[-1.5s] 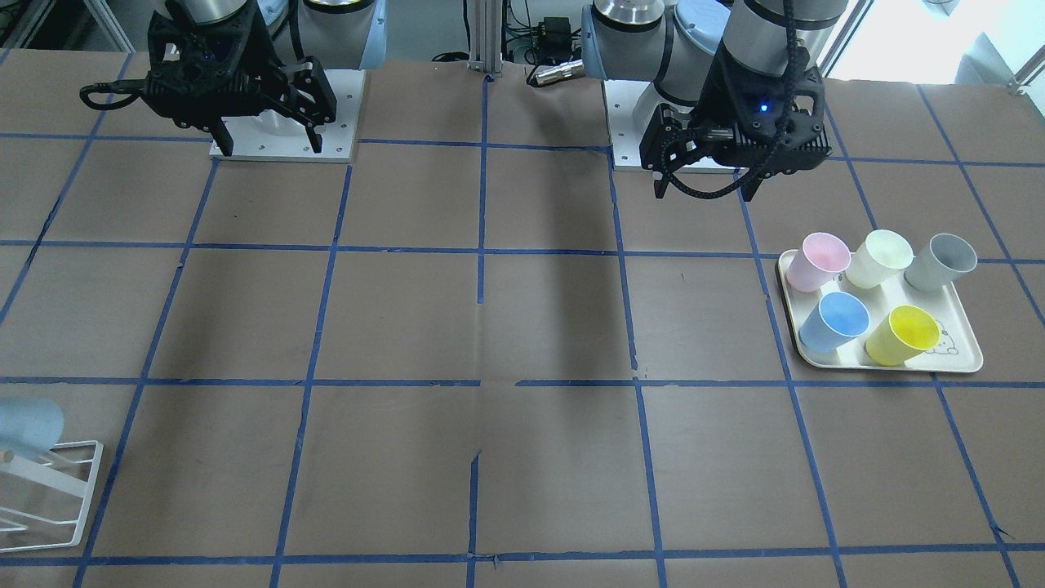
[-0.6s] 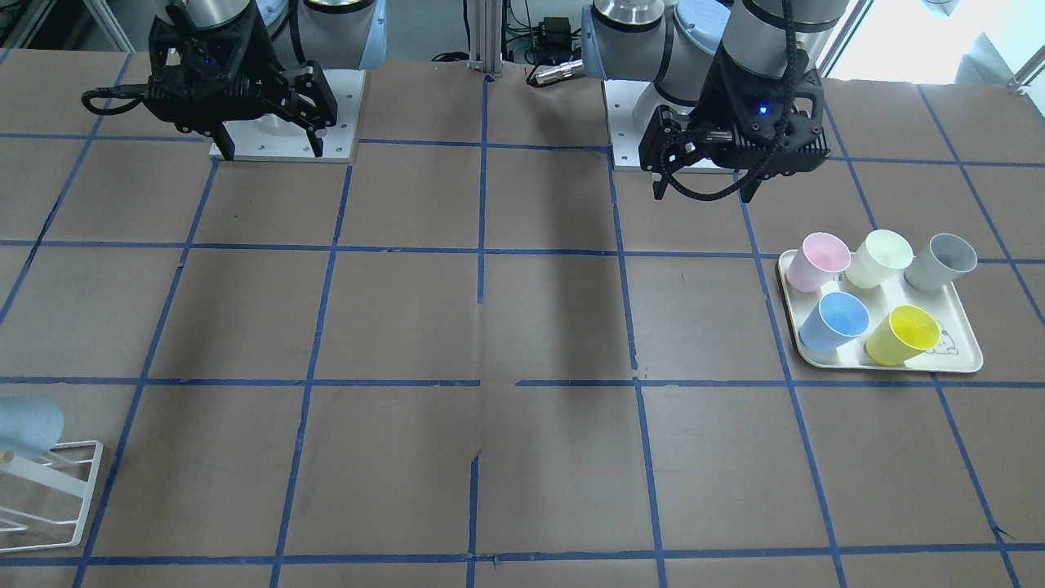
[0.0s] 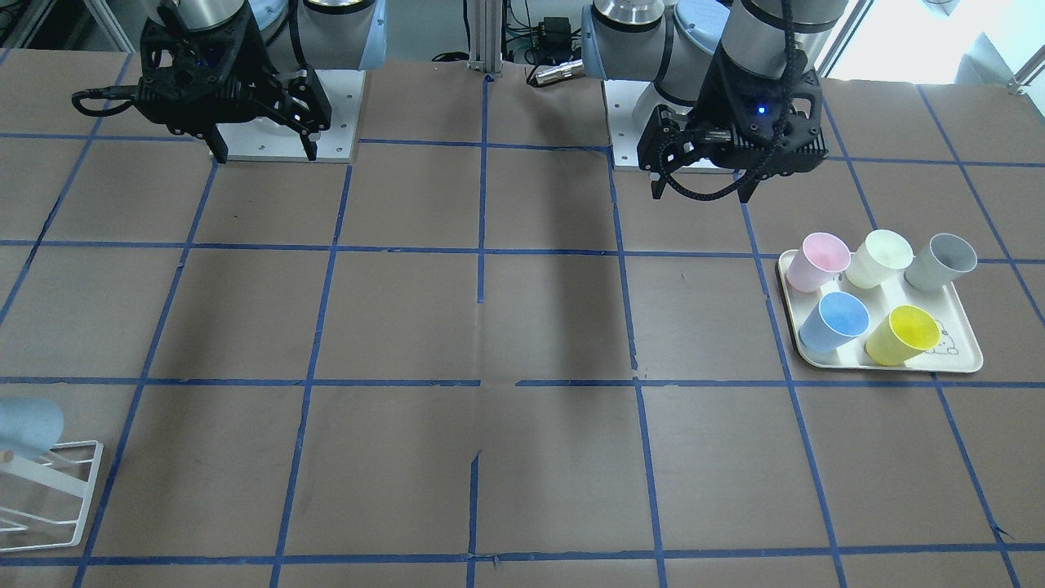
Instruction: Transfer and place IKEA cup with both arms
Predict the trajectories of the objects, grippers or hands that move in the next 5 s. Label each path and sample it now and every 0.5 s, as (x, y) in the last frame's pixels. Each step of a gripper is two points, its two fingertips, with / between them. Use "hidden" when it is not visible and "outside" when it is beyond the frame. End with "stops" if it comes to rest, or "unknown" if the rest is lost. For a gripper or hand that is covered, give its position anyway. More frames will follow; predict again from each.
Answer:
light blue cup: (26, 425) (26, 425) (26, 425) (26, 425) (26, 425) (26, 425) (26, 425) (26, 425) (25, 425) (13, 422) (9, 391)
robot's left gripper: (737, 198)/(658, 195) (737, 198)/(658, 194) (736, 198)/(658, 194) (736, 198)/(658, 195) (736, 198)/(657, 195) (734, 197)/(657, 193) (734, 196)/(657, 193) (736, 196)/(658, 193) (736, 196)/(659, 193) (732, 195)/(655, 191) (708, 193)/(632, 184)
robot's right gripper: (308, 157)/(227, 159) (271, 169)/(189, 167) (162, 210)/(77, 206) (56, 285)/outside (11, 353)/outside (15, 398)/outside (29, 410)/outside (36, 412)/outside (29, 416)/outside (13, 412)/outside outside

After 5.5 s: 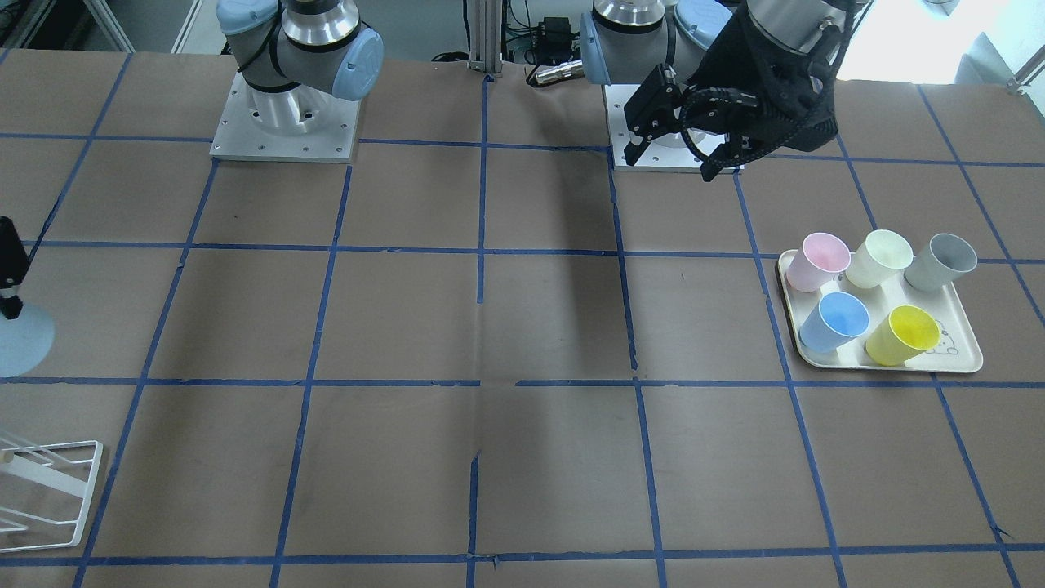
light blue cup: (16, 340) (208, 295) (399, 251) (485, 206) (529, 166) (547, 145) (548, 150) (548, 155) (552, 155) (559, 153) (561, 153)
robot's left gripper: (699, 176)/(630, 162) (685, 162)/(641, 130) (623, 180)/(609, 142) (614, 204)/(620, 173) (631, 217)/(650, 191) (608, 209)/(626, 183) (589, 180)/(601, 146) (572, 171)/(582, 135) (571, 174)/(581, 140) (562, 170)/(571, 136) (562, 171)/(569, 144)
robot's right gripper: (17, 313)/outside (207, 289)/(146, 291) (418, 240)/(366, 247) (500, 185)/(461, 203) (523, 148)/(503, 170) (529, 141)/(517, 162) (529, 161)/(516, 178) (532, 154)/(520, 172) (538, 148)/(526, 166) stops

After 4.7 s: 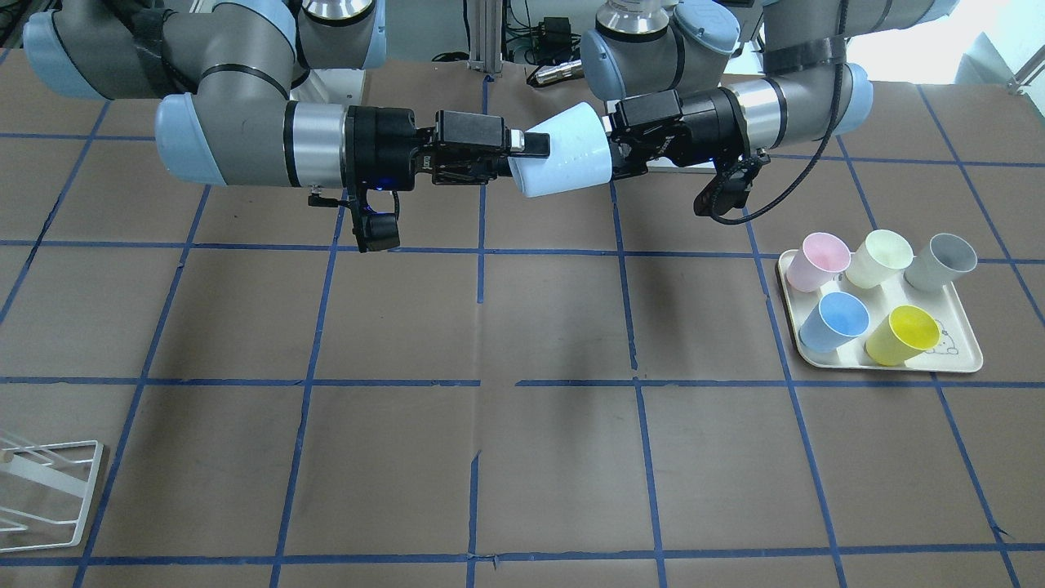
light blue cup: (562, 152) (561, 154) (560, 155) (565, 155) (570, 154) (577, 154) (674, 172) (771, 191) (867, 209) (917, 244) (966, 280)
robot's left gripper: (561, 170)/(569, 138) (562, 172)/(569, 147) (562, 165)/(563, 159) (562, 163)/(564, 157) (563, 158)/(563, 156) (577, 164)/(577, 162) (635, 191)/(634, 190) (755, 193)/(753, 193) (881, 204)/(879, 204) (997, 244)/(995, 243) (1019, 292)/(1017, 291)
robot's right gripper: (545, 147)/(533, 164) (545, 151)/(532, 167) (545, 152)/(532, 167) (542, 158)/(526, 174) (508, 176)/(497, 188) (388, 248)/(386, 246) (333, 236)/(309, 225) (309, 209)/(261, 194) (284, 182)/(211, 173) (283, 176)/(207, 172) (282, 173)/(205, 170)

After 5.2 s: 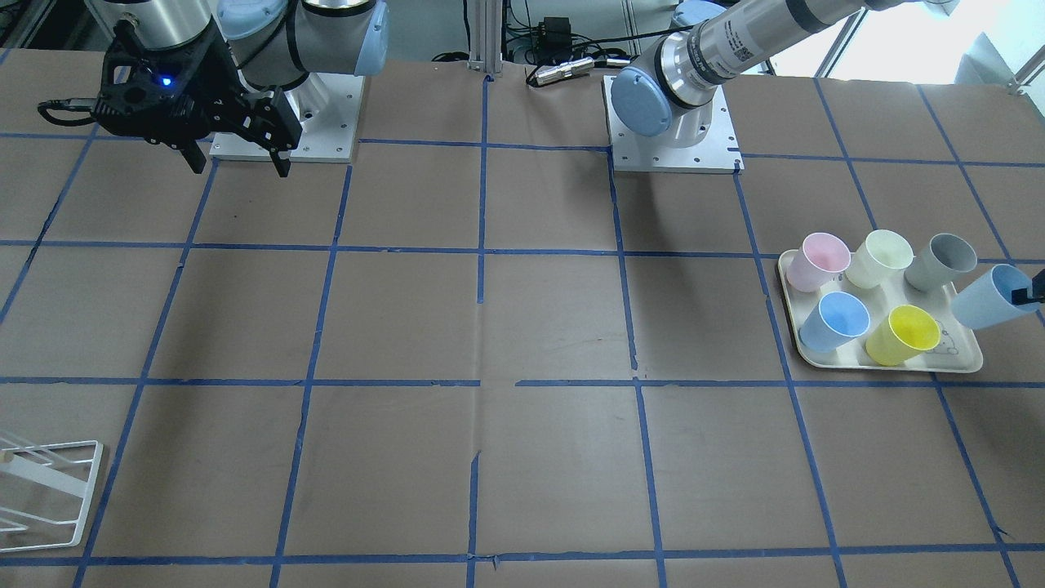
light blue cup: (991, 297) (985, 312) (978, 326) (974, 334) stops
robot's left gripper: (1010, 309)/(1009, 309) (1004, 326)/(1002, 326) (1000, 333)/(998, 332) (996, 336)/(992, 335) (1029, 336)/(991, 325) (1015, 301)/(969, 293) (895, 207)/(840, 214) (771, 169)/(711, 179) (730, 214)/(659, 219) (741, 218)/(662, 216) (752, 217)/(674, 211)

